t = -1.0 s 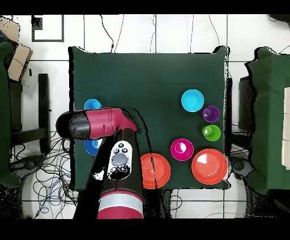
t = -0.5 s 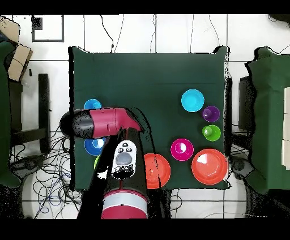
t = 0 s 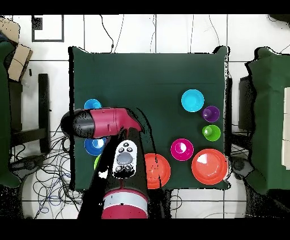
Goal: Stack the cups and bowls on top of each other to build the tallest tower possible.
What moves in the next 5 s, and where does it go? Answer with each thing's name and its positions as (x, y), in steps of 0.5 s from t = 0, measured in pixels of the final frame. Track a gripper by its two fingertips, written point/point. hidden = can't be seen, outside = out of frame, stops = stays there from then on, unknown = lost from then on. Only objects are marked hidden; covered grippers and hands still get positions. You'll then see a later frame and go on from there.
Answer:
large blue bowl: (118, 125) (118, 125) (118, 125) (118, 125) (118, 125) (118, 125) (118, 125) (118, 125) (123, 122) stops
gripper: (103, 117)/(112, 116) (105, 117)/(114, 115) (107, 115)/(115, 114) (107, 116)/(115, 115) (106, 116)/(115, 115) (110, 114)/(119, 114) (120, 111)/(129, 111) (119, 109)/(128, 109) (114, 110)/(123, 109) (116, 115)/(125, 115) (118, 119)/(127, 118)

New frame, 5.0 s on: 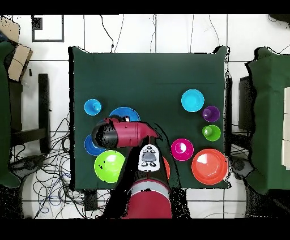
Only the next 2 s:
large blue bowl: (124, 124) (124, 124) (124, 124) (125, 121) (126, 116)
gripper: (118, 119)/(127, 118) (119, 123)/(127, 122) (120, 128)/(128, 126) (122, 126)/(129, 125) (123, 112)/(131, 111)

